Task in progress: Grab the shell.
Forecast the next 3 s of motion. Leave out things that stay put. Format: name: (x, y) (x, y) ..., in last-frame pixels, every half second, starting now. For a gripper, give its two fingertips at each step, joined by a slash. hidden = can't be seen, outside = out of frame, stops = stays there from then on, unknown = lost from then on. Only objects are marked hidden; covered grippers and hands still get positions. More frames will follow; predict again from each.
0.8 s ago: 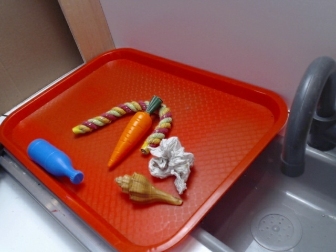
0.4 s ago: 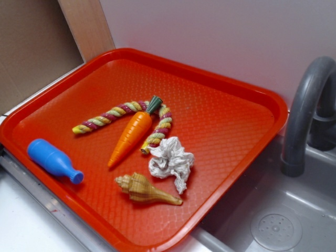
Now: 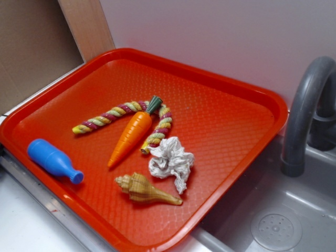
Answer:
tan spiral seashell: (145, 191) (146, 192) (147, 193) (147, 194) (149, 195) (120, 182) (83, 99)
crumpled white paper towel: (172, 162) (172, 162) (172, 162) (172, 162) (184, 162) stops
robot's right gripper: outside (59, 65)/(43, 89) (112, 134)/(88, 165) (133, 173)/(108, 209) (150, 190)/(135, 222) (132, 185)/(123, 215) (82, 101)/(87, 113)

